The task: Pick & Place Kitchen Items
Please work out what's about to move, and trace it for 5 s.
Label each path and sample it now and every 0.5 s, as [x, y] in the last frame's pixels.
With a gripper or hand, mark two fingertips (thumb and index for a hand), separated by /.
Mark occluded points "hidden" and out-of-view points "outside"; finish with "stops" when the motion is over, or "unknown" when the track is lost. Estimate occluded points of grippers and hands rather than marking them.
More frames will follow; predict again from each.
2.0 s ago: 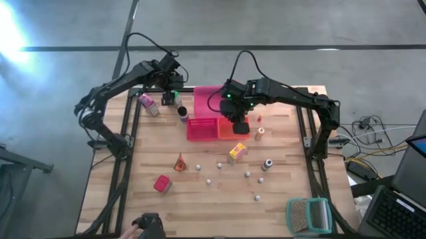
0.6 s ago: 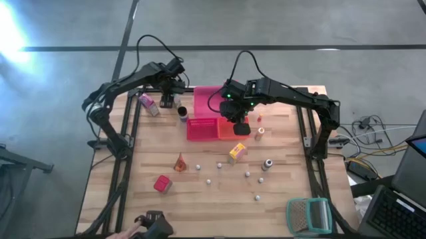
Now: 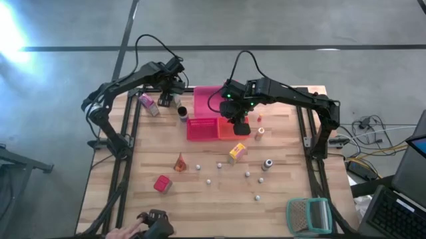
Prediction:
green-topped carton: [176, 99] [176, 99] [176, 99] [176, 98] [177, 92] [184, 72] [200, 78] [211, 85] [213, 86] stops
hand on the left: [142, 230]/[142, 218] [144, 230]/[144, 219] [146, 228]/[144, 221] [145, 229]/[143, 222] [142, 229]/[139, 224] [148, 228]/[143, 222] [167, 224]/[164, 218] [183, 219]/[184, 212] [187, 218]/[189, 211] [191, 217]/[194, 210] [200, 215]/[195, 209]
robot's left gripper: [173, 88]/[171, 97] [173, 92]/[171, 100] [171, 98]/[169, 105] [172, 98]/[171, 103] [170, 90]/[170, 95] [182, 69]/[183, 76] [197, 76]/[197, 82] [207, 82]/[208, 88] [212, 85]/[212, 91] [214, 89]/[214, 94] [214, 87]/[214, 96]
robot's right gripper: [229, 122]/[228, 118] [229, 123]/[228, 118] [229, 123]/[228, 118] [228, 121]/[228, 119] [231, 121]/[230, 119] [239, 107]/[239, 104] [246, 95]/[246, 93] [246, 94]/[247, 92] [247, 95]/[247, 91] [247, 99]/[247, 96] [248, 101]/[248, 99]

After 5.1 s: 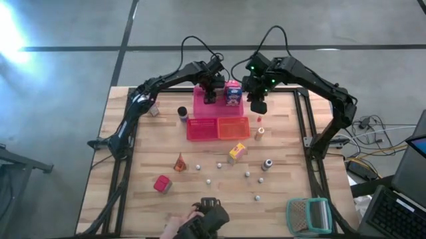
green-topped carton: [216, 88] [211, 87] [206, 89] stops
hand on the left: [202, 214]/[195, 208] [194, 215]/[186, 207] [181, 220]/[172, 213] outside outside outside outside outside [126, 238]/[118, 231] stops
robot's left gripper: [214, 86]/[214, 95] [206, 76]/[207, 86] [200, 75]/[202, 85] [170, 74]/[174, 85] [153, 86]/[154, 97] [149, 91]/[145, 101] [148, 92]/[143, 101] [147, 96]/[141, 103] [148, 95]/[142, 102] stops

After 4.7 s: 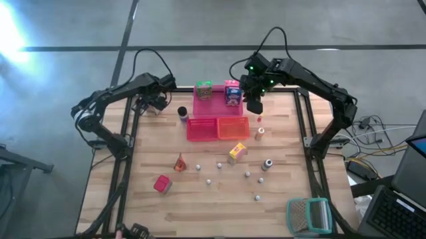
purple and white carton: [150, 104] [150, 104] [150, 104] [150, 104] [150, 104] [150, 104] [151, 101] [163, 90] [182, 84] [195, 89] [201, 95]
hand on the left: [126, 238]/[119, 231] [127, 238]/[120, 230] [127, 238]/[120, 230] [128, 238]/[120, 229] [128, 237]/[121, 228] [129, 236]/[122, 228] [128, 237]/[121, 229] [128, 238]/[120, 232] outside outside [181, 237]/[173, 229]
robot's left gripper: [149, 95]/[143, 102] [150, 94]/[144, 102] [150, 94]/[145, 102] [149, 95]/[144, 102] [152, 99]/[147, 106] [150, 99]/[146, 106] [149, 100]/[147, 105] [158, 85]/[157, 91] [176, 81]/[176, 88] [190, 85]/[190, 91] [195, 91]/[195, 97]
robot's right gripper: [243, 102]/[244, 98] [243, 102]/[244, 97] [243, 102]/[244, 98] [243, 101]/[244, 99] [244, 102]/[244, 98] [244, 103]/[244, 98] [245, 103]/[245, 100] [245, 102]/[245, 100] [249, 85]/[251, 81] [252, 78]/[255, 74] [253, 77]/[255, 72]

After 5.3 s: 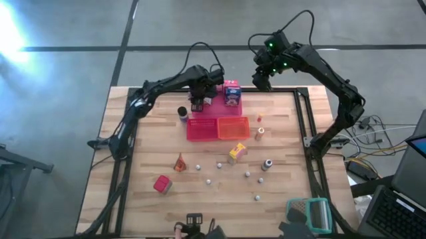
robot's left gripper: [196, 95]/[196, 100] [198, 94]/[197, 100] [199, 94]/[198, 101] [200, 90]/[199, 98] [198, 92]/[197, 100] [198, 92]/[197, 100] [198, 91]/[197, 101] [197, 88]/[196, 99] [192, 79]/[193, 91] [187, 87]/[190, 98] [176, 98]/[179, 109]
robot's right gripper: [252, 77]/[255, 71] [253, 77]/[255, 73] [253, 78]/[255, 73] [253, 79]/[256, 73] [254, 79]/[256, 75] [254, 79]/[256, 75] [253, 80]/[256, 74] [253, 80]/[256, 75] [250, 84]/[251, 80] [242, 111]/[240, 107] [242, 126]/[238, 117]

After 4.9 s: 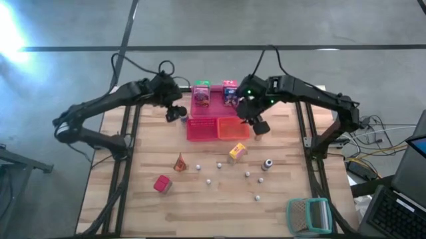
robot's right gripper: [242, 123]/[238, 116] [241, 138]/[236, 126] [240, 150]/[234, 139] [240, 155]/[234, 143] [239, 159]/[233, 147] [240, 159]/[234, 150] [241, 158]/[235, 150] [240, 157]/[236, 151] [234, 149]/[231, 143] [222, 114]/[221, 108] [219, 106]/[219, 101]

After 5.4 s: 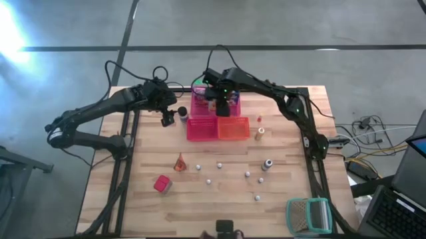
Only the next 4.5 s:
robot's right gripper: [219, 107]/[219, 100] [218, 106]/[218, 101] [218, 109]/[218, 102] [218, 109]/[218, 99] [218, 109]/[218, 98] [226, 115]/[227, 106] [233, 108]/[235, 102] [252, 115]/[253, 112] [262, 123]/[264, 120] [261, 129]/[263, 125]

